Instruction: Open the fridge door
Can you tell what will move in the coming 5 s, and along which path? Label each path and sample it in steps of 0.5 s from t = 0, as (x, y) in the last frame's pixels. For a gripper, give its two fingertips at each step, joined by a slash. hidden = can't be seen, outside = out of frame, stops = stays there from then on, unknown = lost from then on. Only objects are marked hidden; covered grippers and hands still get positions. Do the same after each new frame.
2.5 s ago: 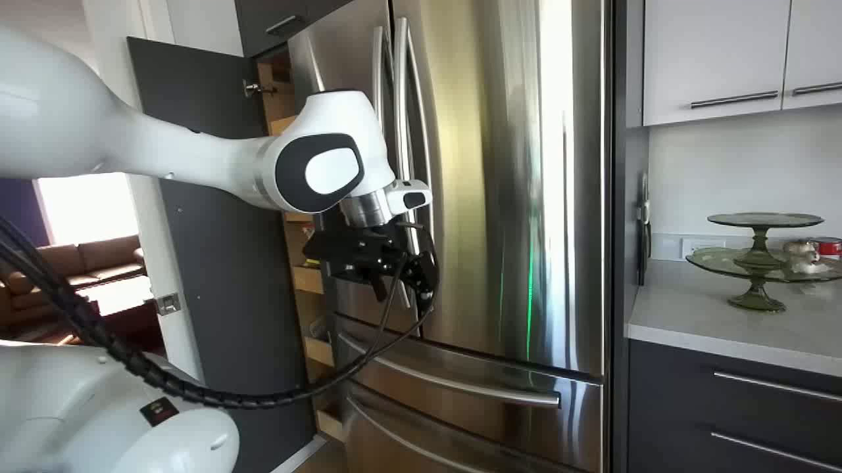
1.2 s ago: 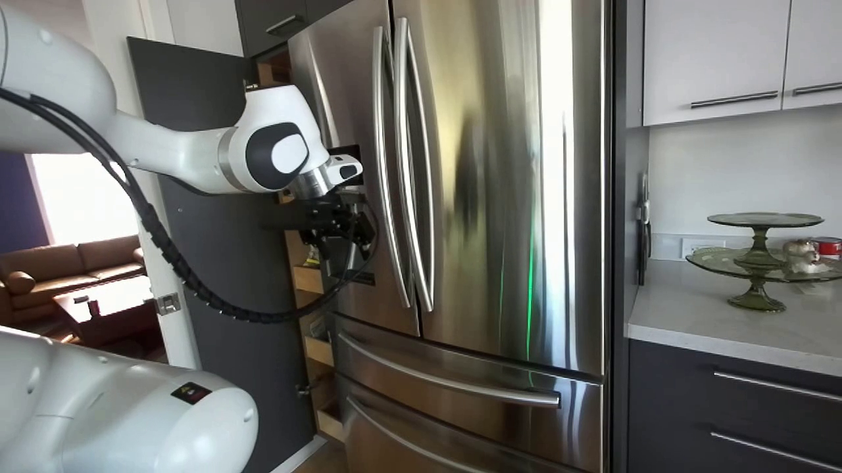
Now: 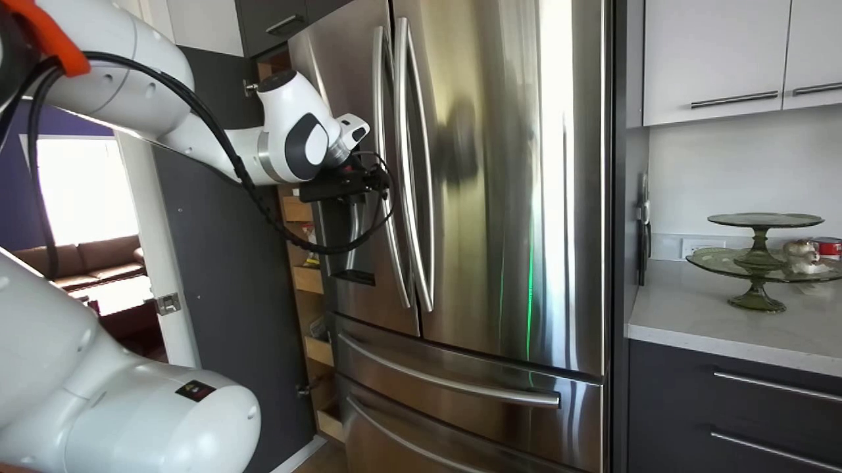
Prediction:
stainless steel fridge door with dispenser: (358, 172) (358, 172) (358, 172) (358, 172) (357, 172) (351, 172) (338, 174) (321, 177) stops
gripper: (384, 198)/(351, 205) (387, 181)/(355, 189) (388, 179)/(357, 186) (388, 180)/(372, 182) (385, 180)/(373, 182) (378, 182)/(365, 183) (334, 187)/(320, 188) (273, 199)/(247, 201) (280, 209)/(240, 210) (278, 199)/(240, 202) (287, 182)/(251, 187)

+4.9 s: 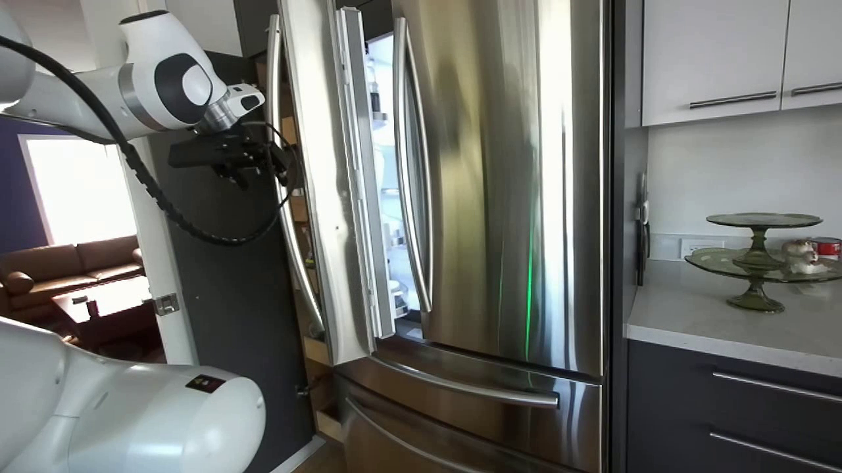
stainless steel fridge door with dispenser: (324, 176) (327, 176) (331, 175) (339, 173) (343, 173) (339, 173) (339, 173) (332, 175) (318, 177) (300, 178) (281, 180)
gripper: (286, 185)/(249, 190) (292, 169)/(255, 173) (295, 168)/(257, 172) (303, 171)/(266, 177) (319, 173)/(283, 179) (332, 166)/(296, 173) (332, 165)/(296, 172) (314, 170)/(277, 173) (274, 177)/(237, 179) (228, 185)/(192, 187) (190, 185)/(154, 186)

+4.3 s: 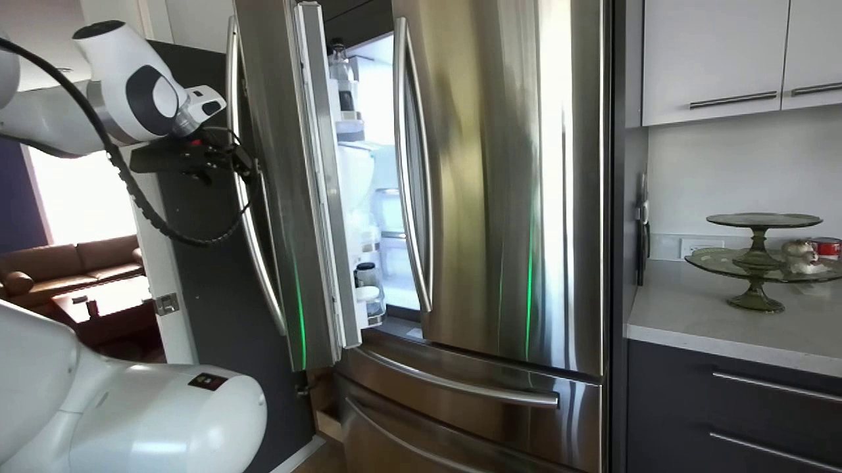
stainless steel fridge door with dispenser: (309, 177) (291, 180) (271, 181) (261, 181) (255, 181) (255, 181) (255, 181) (255, 181) (250, 181) stops
gripper: (250, 181)/(214, 184) (210, 186)/(175, 188) (173, 180)/(135, 179) (154, 175)/(116, 172) (177, 179)/(140, 175) (204, 185)/(162, 185) (216, 180)/(174, 182) (207, 180)/(164, 179) (196, 182)/(152, 179) (185, 186)/(143, 182) (180, 181)/(139, 172)

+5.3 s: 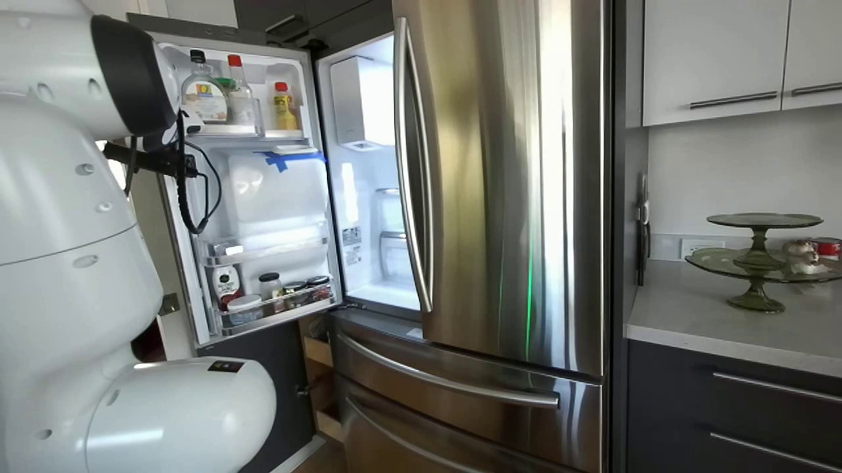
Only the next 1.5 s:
gripper: (179, 181)/(138, 171) (191, 183)/(151, 173) (193, 190)/(152, 183) (236, 183)/(197, 187)

